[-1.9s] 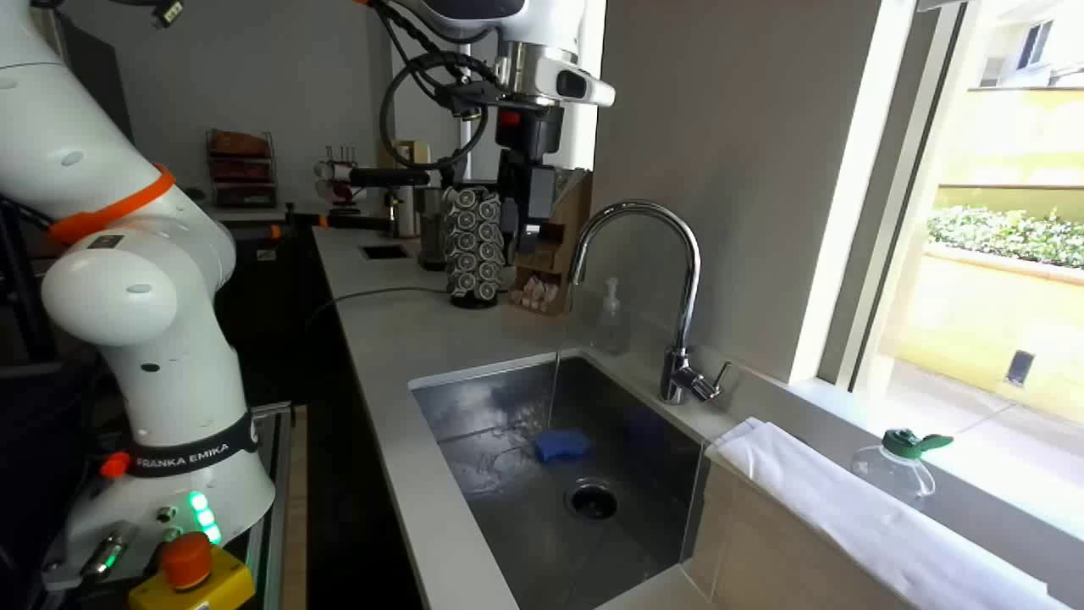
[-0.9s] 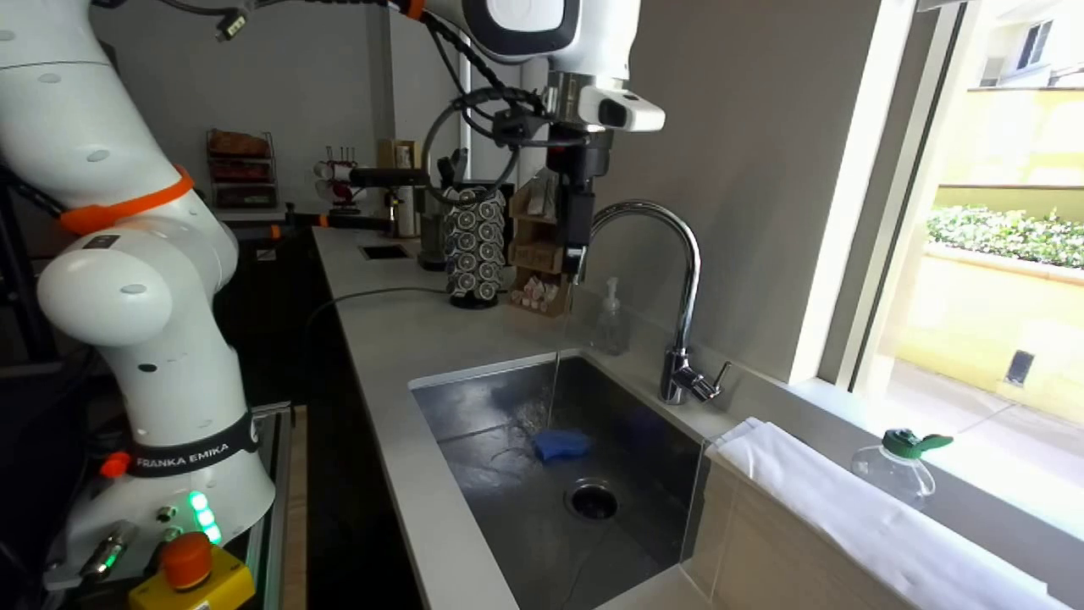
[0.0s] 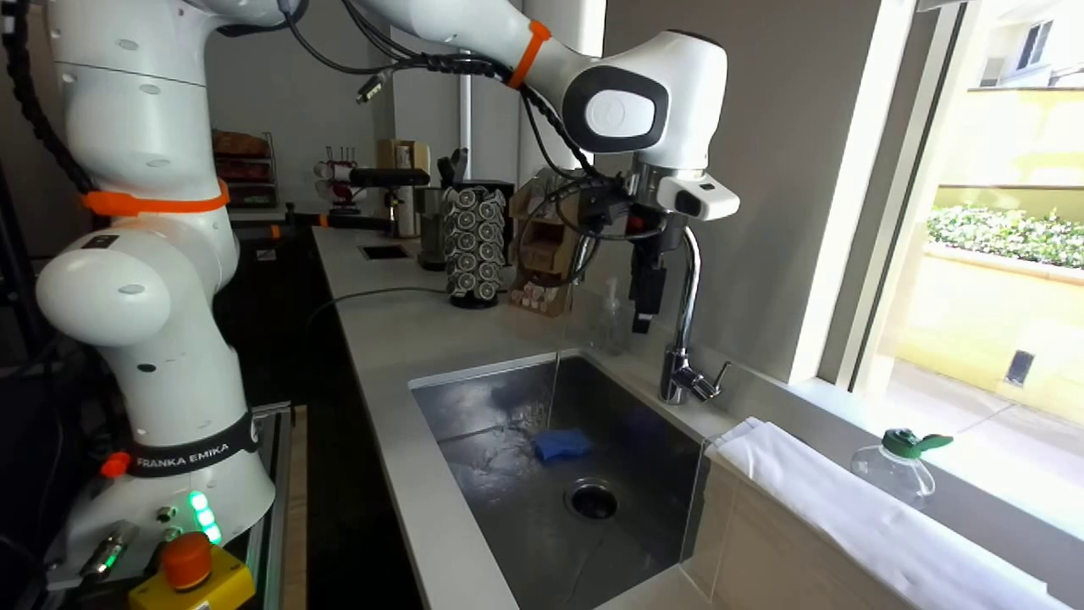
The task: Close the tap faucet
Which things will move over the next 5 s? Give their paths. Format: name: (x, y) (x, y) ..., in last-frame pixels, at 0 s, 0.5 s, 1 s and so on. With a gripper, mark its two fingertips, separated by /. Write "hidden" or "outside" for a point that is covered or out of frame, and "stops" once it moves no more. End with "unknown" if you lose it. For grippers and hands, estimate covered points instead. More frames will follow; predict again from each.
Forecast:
gripper: (640, 333)/(635, 303) (646, 335)/(640, 305) (678, 349)/(667, 315) (685, 352)/(673, 317) (709, 355)/(690, 321) (731, 364)/(698, 334) (735, 369)/(701, 339) (739, 366)/(703, 338) (743, 371)/(706, 344) (741, 373)/(711, 351) (741, 372)/(713, 352)

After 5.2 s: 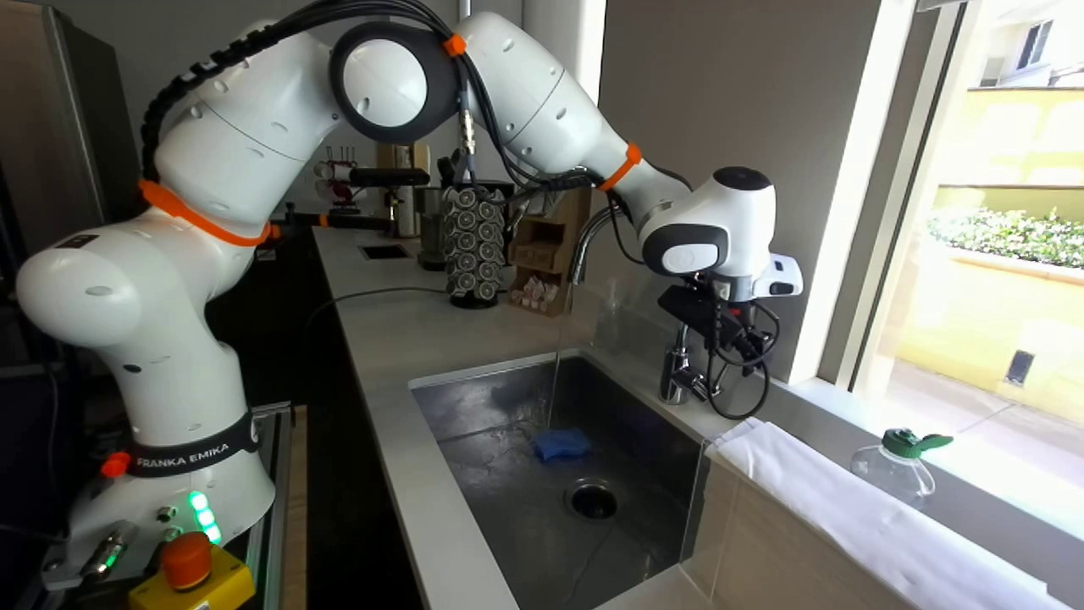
gripper: (746, 374)/(711, 350) (745, 380)/(709, 357) (737, 378)/(717, 365) (728, 369)/(722, 365) (726, 367)/(720, 363) (724, 367)/(718, 364) (720, 364)/(699, 352) (714, 361)/(672, 334) (697, 358)/(656, 330) (700, 374)/(654, 350) (682, 401)/(636, 375)

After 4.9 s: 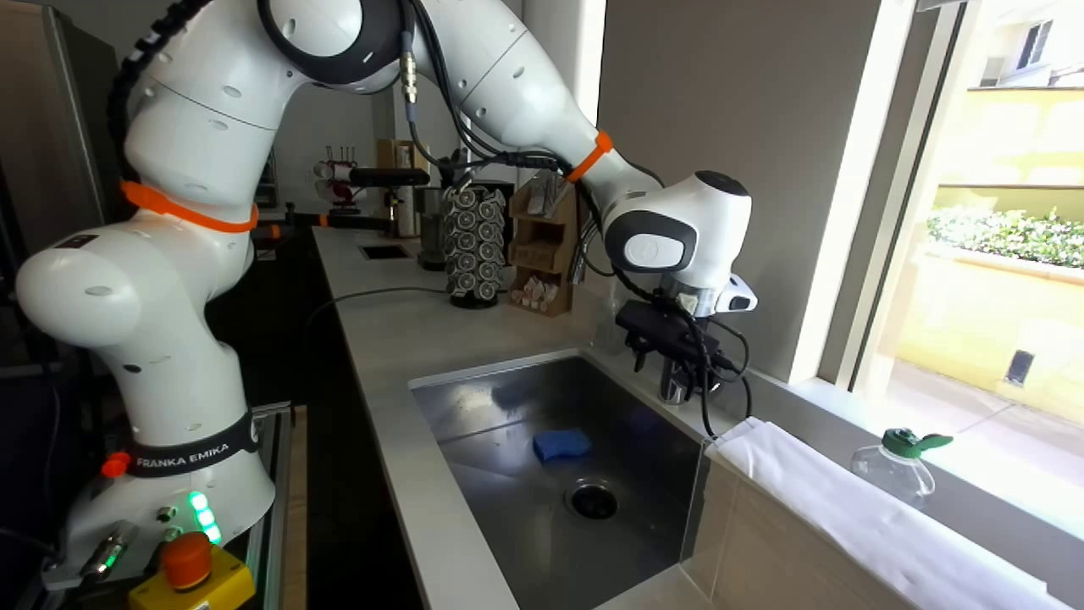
gripper: (686, 398)/(640, 372) (672, 409)/(627, 382) (655, 424)/(615, 394) (622, 448)/(586, 415) (597, 460)/(566, 427) (587, 457)/(559, 423) (581, 453)/(552, 422) (569, 455)/(541, 425) (567, 459)/(541, 431) (568, 457)/(544, 430) (574, 447)/(551, 422)

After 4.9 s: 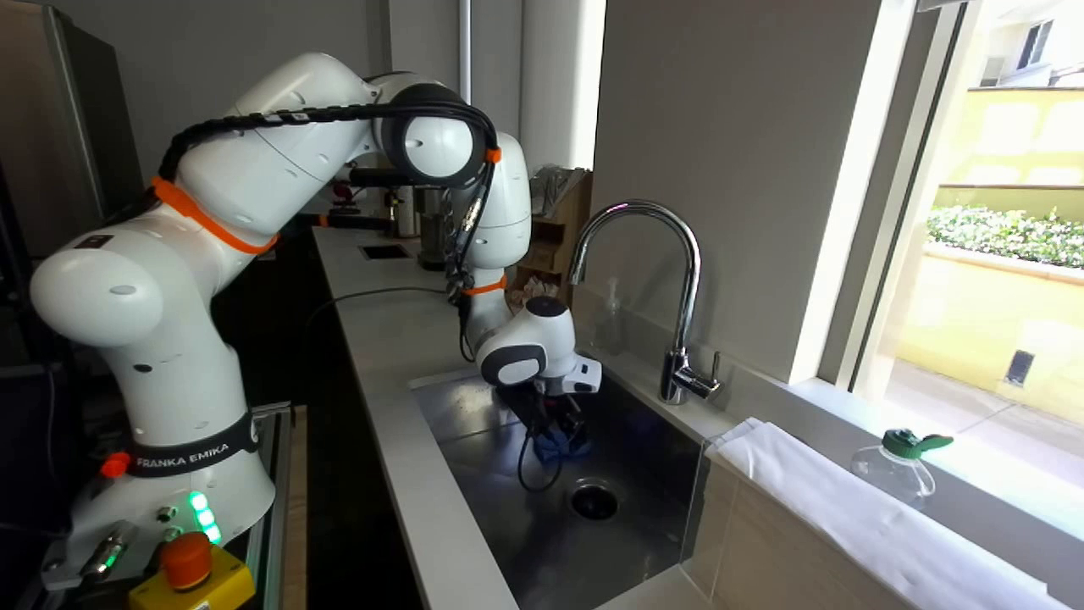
gripper: (573, 448)/(550, 423) (580, 445)/(557, 421) (583, 446)/(558, 423) (581, 449)/(560, 430) (581, 444)/(573, 436) (585, 444)/(585, 443) (595, 448)/(586, 438) (590, 449)/(567, 426) (585, 451)/(561, 426) (592, 456)/(567, 432) (591, 457)/(567, 435)

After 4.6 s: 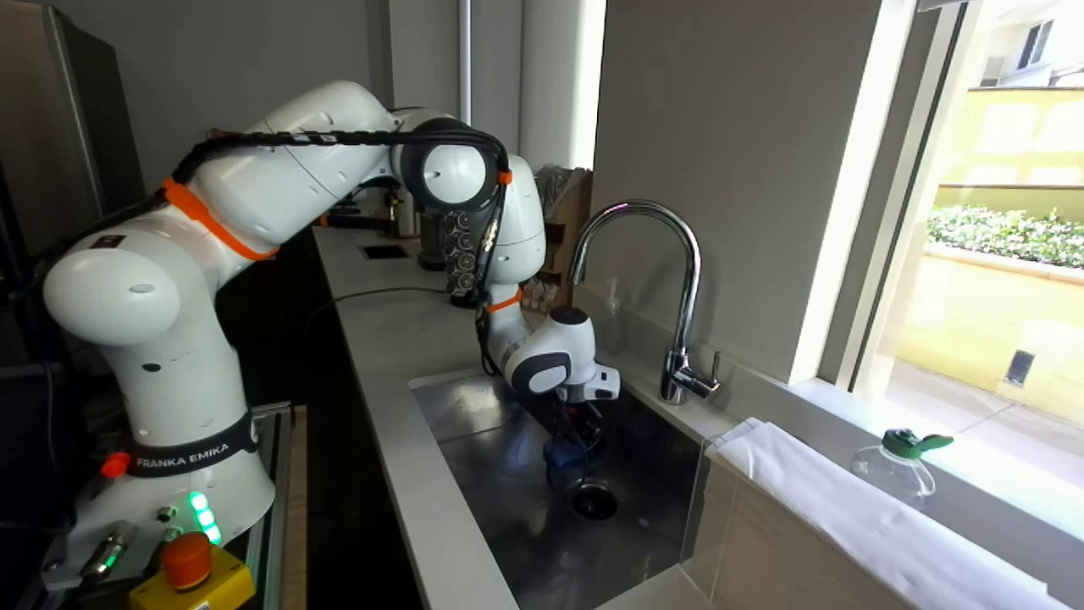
blue sponge: (569, 454) (569, 453) (569, 453) (571, 452) (581, 451) (591, 448) (593, 440) (590, 439) (592, 452) (624, 497) (627, 500)
gripper: (592, 456)/(567, 433) (591, 457)/(567, 435) (588, 447)/(577, 437) (586, 443)/(581, 439) (598, 450)/(594, 446) (610, 448)/(605, 443) (611, 441)/(606, 436) (611, 439)/(606, 434) (614, 448)/(597, 431) (616, 453)/(590, 425) (619, 466)/(596, 436)

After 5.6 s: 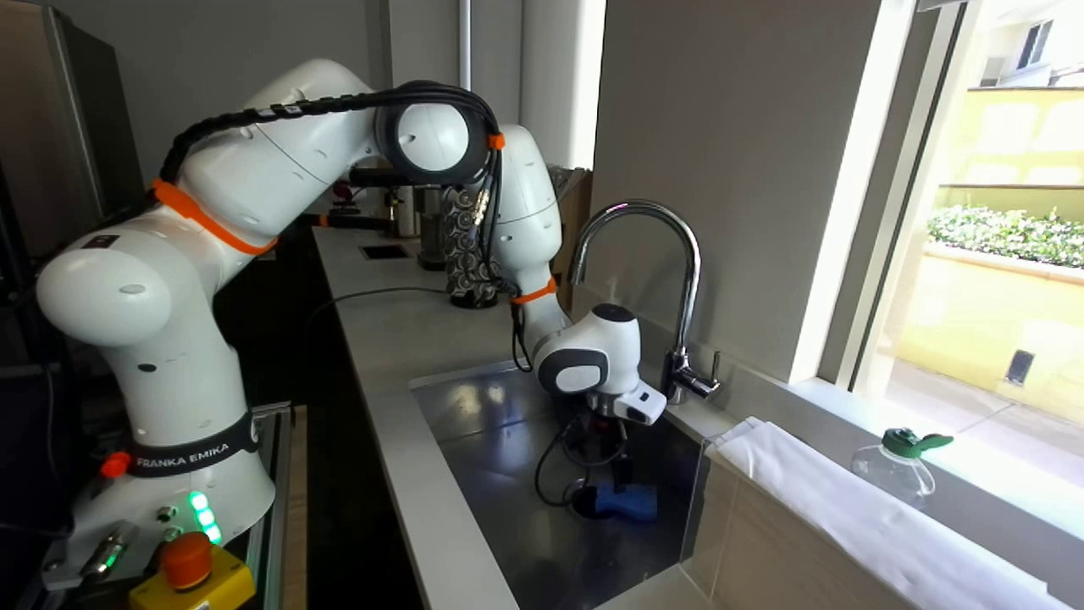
blue sponge: (627, 500) (627, 500) (627, 500) (629, 498) (627, 485) (618, 456) (614, 445) (610, 438) stops
gripper: (619, 489)/(605, 456) (629, 505)/(620, 471) (631, 512)/(623, 477) (635, 513)/(628, 482) (638, 495)/(635, 485) (630, 465)/(629, 460) (619, 445)/(616, 440) (614, 439)/(611, 434) (613, 436)/(610, 431) (613, 437)/(610, 431) (619, 444)/(606, 421)

